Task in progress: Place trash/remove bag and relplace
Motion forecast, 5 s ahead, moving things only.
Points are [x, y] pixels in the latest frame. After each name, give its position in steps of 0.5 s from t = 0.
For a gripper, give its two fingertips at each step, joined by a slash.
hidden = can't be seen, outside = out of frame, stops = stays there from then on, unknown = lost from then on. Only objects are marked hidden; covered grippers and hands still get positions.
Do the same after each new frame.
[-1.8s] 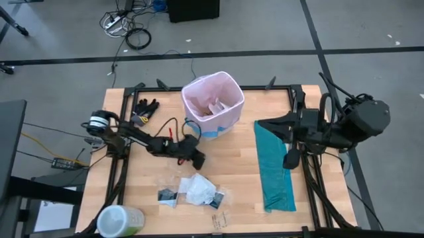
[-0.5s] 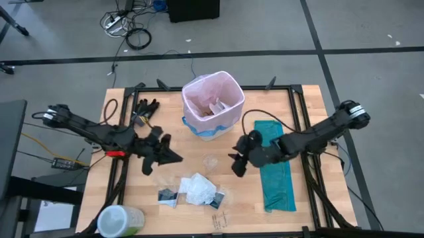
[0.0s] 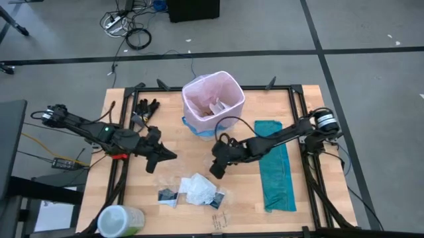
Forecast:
small clear plastic cup: [209, 163] [211, 163] [218, 161] [214, 116] [214, 105] stops
clear plastic wrapper: [170, 181] [170, 181] [170, 181] [170, 181] [170, 181] [170, 181] [170, 181] [171, 181] hidden [217, 176] [216, 176]
white tissue: [201, 189] [201, 189] [201, 189] [201, 189] [201, 189] [201, 189] [201, 189] [203, 189] [216, 188] [236, 190] [236, 190]
torn dark and white wrapper: [168, 197] [168, 197] [168, 197] [168, 197] [168, 197] [168, 197] [168, 197] [171, 199] [191, 201] [208, 194] [208, 194]
white square packet: [188, 186] [188, 186] [188, 186] [188, 186] [188, 186] [188, 186] [188, 186] [191, 185] [207, 183] [229, 182] [229, 182]
dark tea packet: [211, 197] [211, 197] [211, 197] [211, 197] [211, 197] [211, 197] [211, 197] [213, 197] [225, 198] [243, 202] [243, 202]
robot's left gripper: [176, 157]/[176, 157] [171, 156]/[171, 156] [171, 155]/[171, 155] [172, 150]/[172, 150] [171, 150]/[172, 150] [161, 153]/[161, 153] [158, 175]/[158, 175] [167, 190]/[167, 190] [201, 186]/[201, 186] [219, 176]/[219, 176] [179, 167]/[179, 167]
robot's right gripper: [212, 162]/[215, 156] [213, 164]/[217, 159] [220, 167]/[220, 167] [215, 119]/[215, 119] [218, 96]/[219, 93] [213, 109]/[216, 100] [239, 119]/[239, 118] [258, 128]/[258, 128] [271, 129]/[271, 129] [270, 135]/[270, 135] [268, 139]/[268, 139]

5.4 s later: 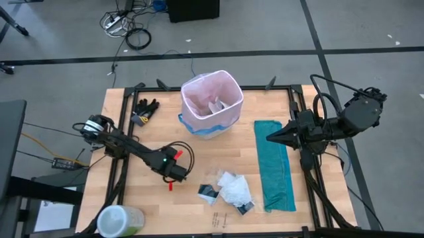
robot's left gripper: [166, 165]/[166, 165] [197, 175]/[197, 175] [223, 173]/[223, 173] [185, 155]/[185, 155] [168, 148]/[168, 148] [163, 145]/[163, 145] stops
robot's right gripper: [268, 139]/[268, 139] [268, 139]/[268, 139] [265, 136]/[265, 134] [230, 152]/[231, 144] [196, 169]/[198, 160] [195, 173]/[197, 164] [203, 168]/[203, 168] [193, 153]/[193, 153] [196, 174]/[196, 168] [198, 181]/[198, 172] [203, 173]/[203, 173]

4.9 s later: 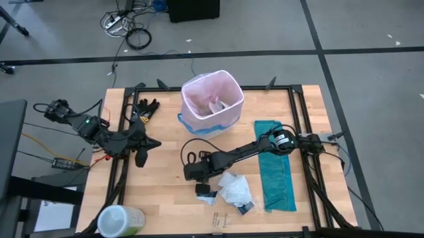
robot's right gripper: [201, 175]/[201, 172] [195, 166]/[195, 166] [196, 120]/[196, 120] [209, 96]/[211, 93] [213, 145]/[214, 134] [220, 176]/[221, 165] [219, 174]/[221, 170] [211, 167]/[211, 167] [212, 174]/[212, 165] stops

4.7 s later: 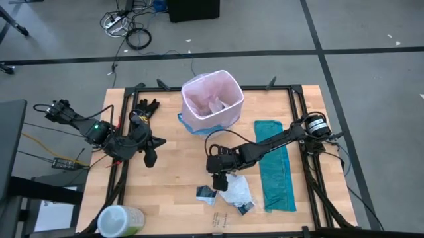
robot's right gripper: [211, 177]/[212, 167] [211, 175]/[212, 166] [210, 175]/[211, 166] [211, 170]/[212, 169] [195, 159]/[195, 159] [200, 106]/[200, 106] [213, 111]/[215, 102] [228, 136]/[229, 122] [235, 174]/[237, 162] [232, 184]/[235, 175] [227, 177]/[227, 177]

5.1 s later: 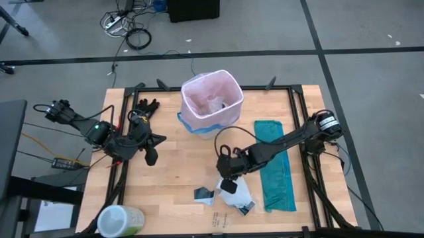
clear plastic wrapper: [223, 175] [218, 149] hidden [213, 104] [213, 106] [213, 106] [213, 106] [213, 106] hidden hidden hidden
white tissue: [236, 192] [236, 192] [236, 192] [236, 192] [236, 192] [236, 192] [233, 186] [226, 164] [215, 97] [208, 91] [209, 99]
robot's right gripper: [224, 174]/[224, 174] [211, 137]/[211, 137] [218, 74]/[218, 74] [211, 94]/[214, 86] [230, 164]/[231, 151] [238, 186]/[243, 175] [240, 183]/[240, 183] [227, 160]/[227, 160] [225, 84]/[225, 84] [217, 86]/[217, 86] [216, 103]/[218, 100]

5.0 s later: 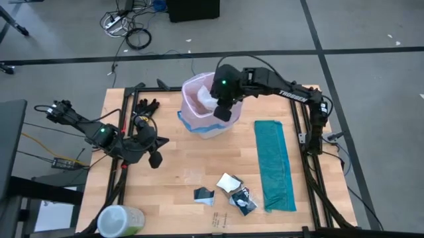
white square packet: [229, 182] [229, 182] [229, 182] [229, 183] [229, 184] [227, 188] [227, 187] [227, 188] [225, 186] [211, 164] [199, 143]
brown cardboard piece: [234, 190] [234, 190] [234, 190] [234, 190] [234, 190] [234, 190] [234, 190] [234, 190] [232, 191] [226, 185] [222, 179]
robot's right gripper: [216, 103]/[218, 100] [222, 124]/[225, 112] [226, 172]/[229, 161] [224, 178]/[228, 170] [218, 183]/[222, 175] [223, 176]/[223, 176] [225, 183]/[226, 178] [226, 185]/[228, 177] [227, 180]/[227, 180] [213, 165]/[213, 165] [206, 106]/[206, 106]

